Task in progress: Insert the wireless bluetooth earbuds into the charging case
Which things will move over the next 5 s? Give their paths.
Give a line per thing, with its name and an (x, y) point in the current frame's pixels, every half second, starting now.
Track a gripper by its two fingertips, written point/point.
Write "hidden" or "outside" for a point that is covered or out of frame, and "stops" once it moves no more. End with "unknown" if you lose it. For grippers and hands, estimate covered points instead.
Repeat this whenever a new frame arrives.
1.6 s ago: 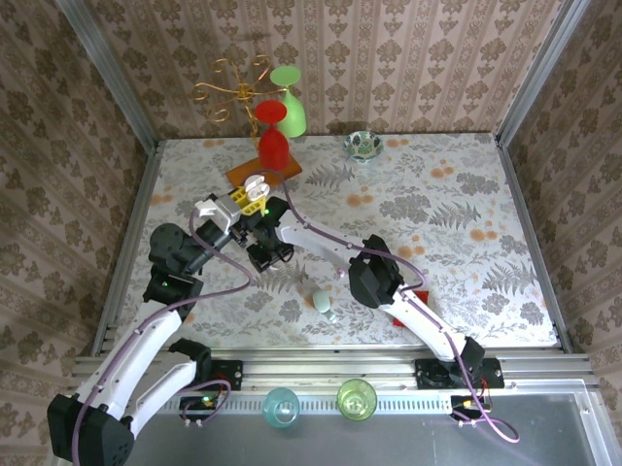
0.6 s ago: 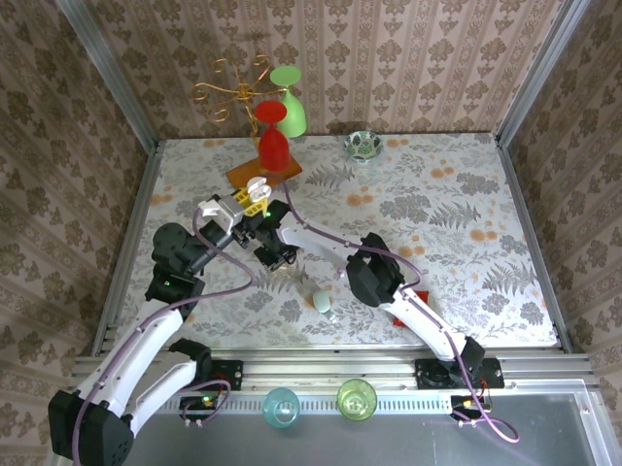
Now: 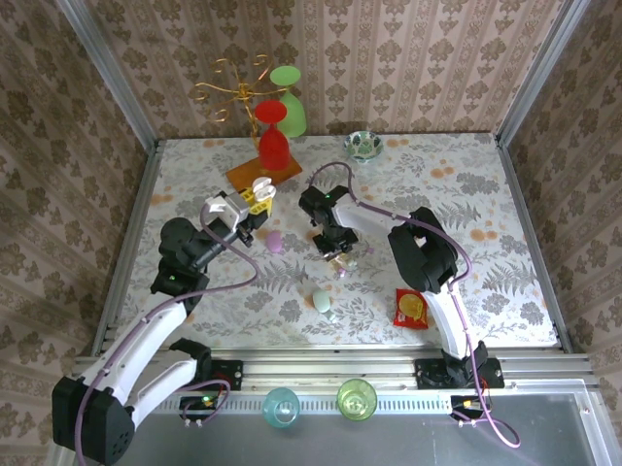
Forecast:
white round charging case: (263, 189) (266, 190) (267, 190) (267, 190) (267, 190) (271, 189) (280, 189) (290, 191) (291, 189) (288, 183) (286, 180)
white earbud: (339, 258) (339, 258) (339, 258) (339, 258) (339, 258) (341, 251) hidden (305, 187) (296, 184) (290, 180) (288, 178)
robot's left gripper: (264, 192)/(269, 197) (267, 193)/(272, 198) (267, 193)/(272, 198) (267, 193)/(272, 198) (268, 193)/(272, 198) (271, 193)/(275, 198) (280, 189)/(284, 194) (292, 193)/(296, 198) (294, 192)/(299, 197) (291, 185)/(297, 189) (288, 182)/(293, 186)
robot's right gripper: (333, 258)/(340, 254) (331, 255)/(340, 251) (332, 257)/(341, 251) (334, 261)/(344, 255) (334, 260)/(340, 256) (338, 253)/(344, 251) (331, 217)/(337, 215) (310, 187)/(314, 187) (294, 182)/(297, 181) (294, 176)/(297, 176) (291, 175)/(294, 175)

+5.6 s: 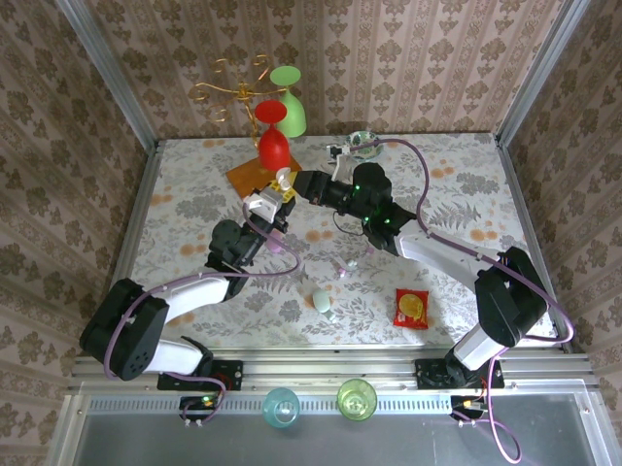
white round charging case: (285, 179) (284, 179) (285, 181) (289, 184) (294, 187) stops
white earbud: (287, 178) (287, 178) (286, 180) (294, 183) (301, 186) (304, 191) (302, 194) (303, 193) (304, 192) (301, 192) (298, 192)
robot's left gripper: (287, 182)/(292, 185) (286, 182)/(292, 185) (288, 183)/(293, 187) (290, 181)/(296, 184) (294, 189)/(298, 193) stops
robot's right gripper: (290, 176)/(293, 177) (290, 176)/(294, 178) (289, 178)/(298, 181) (302, 179)/(315, 182) (314, 184)/(327, 185) (308, 194)/(321, 192) (302, 197)/(315, 195) (308, 194)/(321, 191) (307, 193)/(320, 190) (303, 198)/(316, 195) (301, 198)/(314, 195)

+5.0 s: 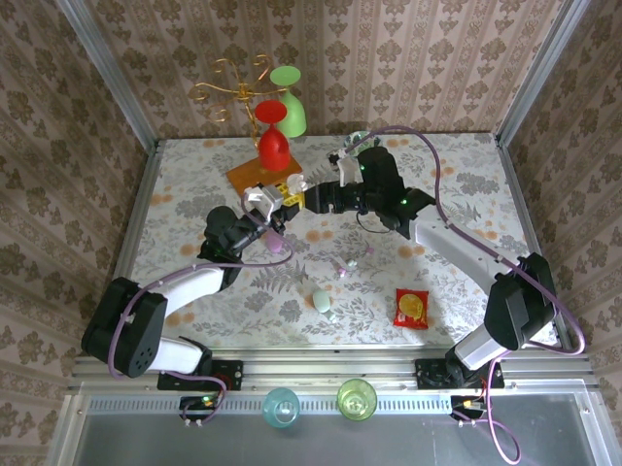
white round charging case: (296, 184) (299, 186) (299, 186) (300, 186) (301, 188) (304, 191) (305, 194) (307, 199) (312, 212) (313, 211) (322, 211)
robot's left gripper: (298, 188)/(302, 193) (299, 190)/(304, 195) (299, 190)/(304, 195) (302, 191)/(305, 196) (302, 191)/(306, 195) (305, 195)/(309, 200) (305, 199)/(309, 204) (304, 193)/(307, 198) (315, 215)/(316, 220) (316, 215)/(316, 220) (309, 191)/(316, 222)
robot's right gripper: (301, 198)/(314, 195) (306, 197)/(319, 193) (309, 192)/(322, 190) (299, 199)/(311, 196) (304, 202)/(317, 197) (316, 181)/(332, 182) (305, 182)/(323, 187) (320, 200)/(336, 197) (324, 218)/(329, 205) (319, 220)/(320, 215) (332, 213)/(333, 210)

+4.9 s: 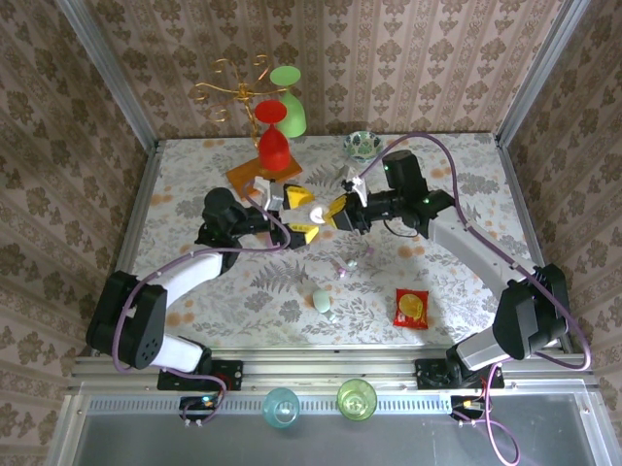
white round charging case: (318, 215) (341, 197) (354, 201) (354, 201) (354, 201) (354, 201) (354, 201) hidden hidden hidden (354, 201)
purple charging case: (275, 242) (275, 242) (275, 242) hidden hidden hidden hidden hidden (329, 227) (330, 227) (326, 221)
robot's left gripper: (314, 198)/(317, 227) (288, 194)/(309, 220) (277, 199)/(304, 220) (255, 220)/(289, 223) (259, 244)/(283, 242) (262, 247)/(277, 245) (262, 246)/(277, 245) (271, 235)/(281, 236) (313, 225)/(318, 233) (324, 226)/(328, 235) (318, 214)/(329, 240)
robot's right gripper: (326, 217)/(327, 213) (344, 200)/(348, 200) (350, 202)/(355, 206) (361, 197)/(379, 205) (364, 195)/(383, 201) (364, 194)/(382, 200) (364, 193)/(382, 199) (363, 196)/(380, 202) (350, 194)/(360, 206) (329, 220)/(335, 228) (329, 219)/(331, 223)

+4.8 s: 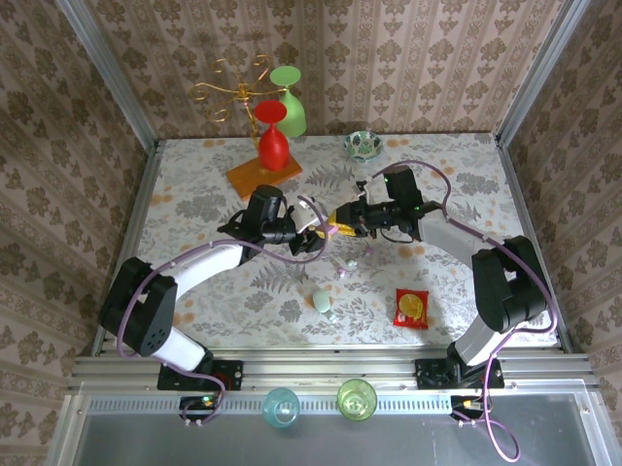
purple charging case: (329, 229) (320, 209) (313, 197) (312, 196) (311, 196) (310, 200) (312, 203) (315, 206) (310, 203) (304, 199) (305, 200)
robot's left gripper: (324, 224)/(329, 236) (306, 188)/(319, 214) (309, 188)/(318, 210) (311, 192)/(316, 206) (312, 194)/(316, 205) (309, 201)/(312, 211) (312, 206)/(314, 216) (315, 210)/(317, 219) (316, 212)/(318, 222) (304, 200)/(308, 210) (305, 202)/(309, 213)
robot's right gripper: (330, 222)/(333, 226) (326, 196)/(326, 201) (319, 194)/(318, 199) (318, 192)/(316, 197) (320, 185)/(316, 201) (323, 204)/(334, 194) (317, 214)/(330, 198) (319, 203)/(334, 190) (320, 197)/(336, 184) (363, 187)/(389, 183) (363, 235)/(384, 240)

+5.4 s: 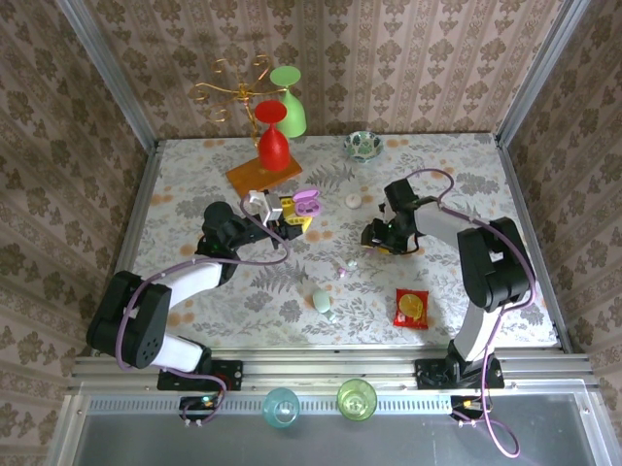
purple charging case: (307, 203) (307, 204) (304, 203) (300, 202) stops
purple earbud: (368, 251) (368, 251) (368, 251) (367, 251) (366, 251) hidden hidden hidden hidden hidden (336, 224)
robot's left gripper: (306, 206)/(310, 216) (306, 207)/(310, 217) (305, 209)/(309, 219) (300, 207)/(305, 217) (291, 202)/(297, 212) (291, 204)/(297, 214) (291, 205)/(297, 215) (291, 206)/(297, 216) (292, 205)/(297, 215) (294, 207)/(299, 216) (296, 208)/(301, 217)
robot's right gripper: (365, 244)/(378, 249) (357, 244)/(369, 248) (353, 236)/(368, 238) (360, 243)/(373, 242) (362, 247)/(370, 242) (364, 251)/(370, 245) (365, 250)/(372, 244) (367, 252)/(372, 247) (368, 249)/(373, 246) (346, 229)/(350, 229) (332, 220)/(336, 220)

